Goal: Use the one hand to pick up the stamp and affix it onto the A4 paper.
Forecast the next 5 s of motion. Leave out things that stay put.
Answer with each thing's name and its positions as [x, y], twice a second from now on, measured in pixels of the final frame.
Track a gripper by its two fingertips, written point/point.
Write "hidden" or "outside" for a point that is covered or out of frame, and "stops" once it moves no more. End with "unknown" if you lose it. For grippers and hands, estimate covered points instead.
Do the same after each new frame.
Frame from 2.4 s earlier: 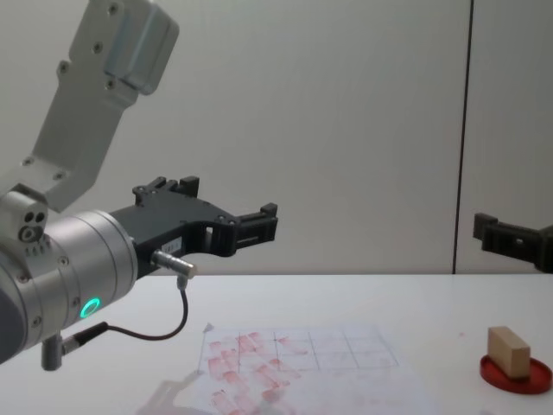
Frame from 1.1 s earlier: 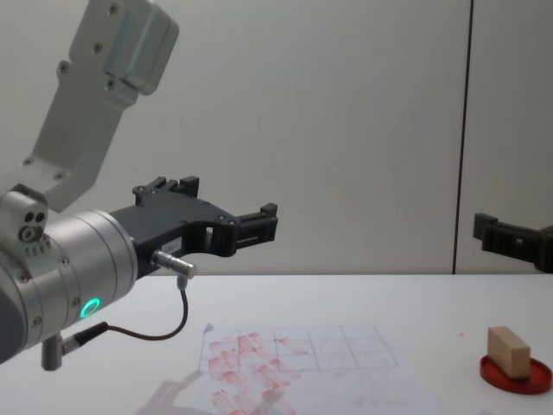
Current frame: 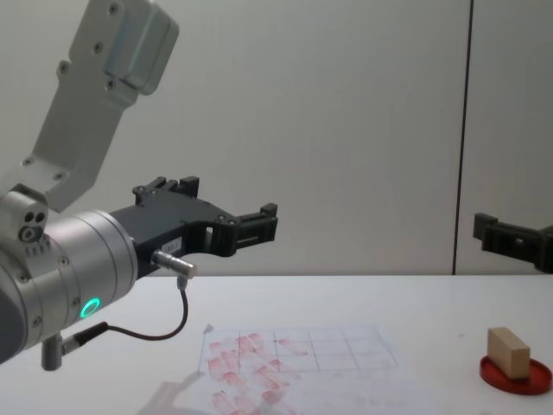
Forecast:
wooden block stamp: [509, 352] [509, 352] [509, 352] [509, 352] [509, 352] [509, 352] [509, 352] [509, 355] [512, 358] [515, 348] [487, 283]
robot's right gripper: [475, 226]/[551, 212] [475, 226]/[551, 212] [476, 227]/[551, 214] [490, 238]/outside [482, 273]/outside [473, 310]/[551, 306] [484, 329]/[539, 326] [498, 344]/[518, 343] [502, 358]/[520, 356] [509, 357]/[527, 356] [482, 261]/[499, 259]

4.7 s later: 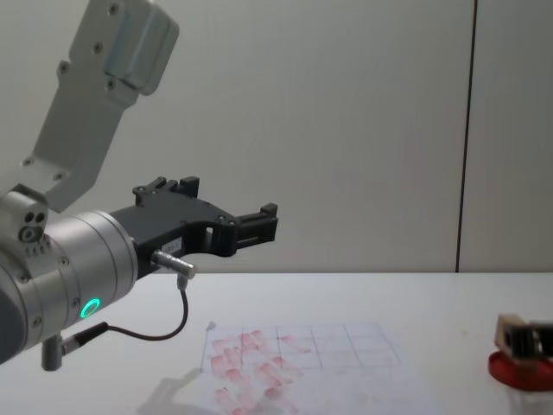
wooden block stamp: [516, 341] [467, 245] [409, 259] [371, 298] [353, 326] [348, 330] [348, 323] [362, 262] [403, 214] [453, 248] [492, 305]
robot's right gripper: [506, 332]/[524, 331] [461, 235]/[478, 234] [396, 249]/[412, 247] [360, 289]/[375, 287] [342, 324]/[356, 321] [338, 343]/[351, 340] [338, 333]/[351, 330] [347, 252]/[361, 250] [398, 199]/[413, 198] [448, 248]/[464, 247] [483, 304]/[499, 303]

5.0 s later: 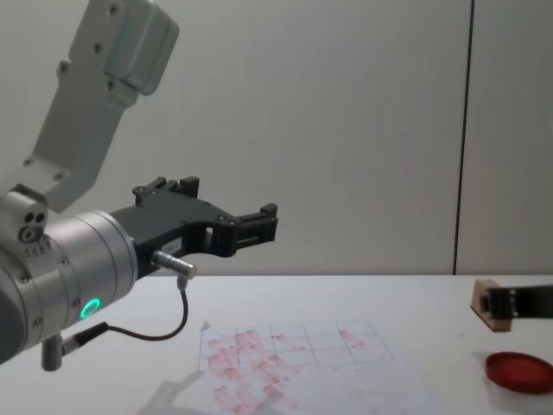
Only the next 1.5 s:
wooden block stamp: [492, 305] [505, 336] [512, 348] [512, 348]
robot's right gripper: [483, 304]/[499, 303] [497, 336]/[514, 335] [488, 344]/[529, 341] [480, 307]/outside

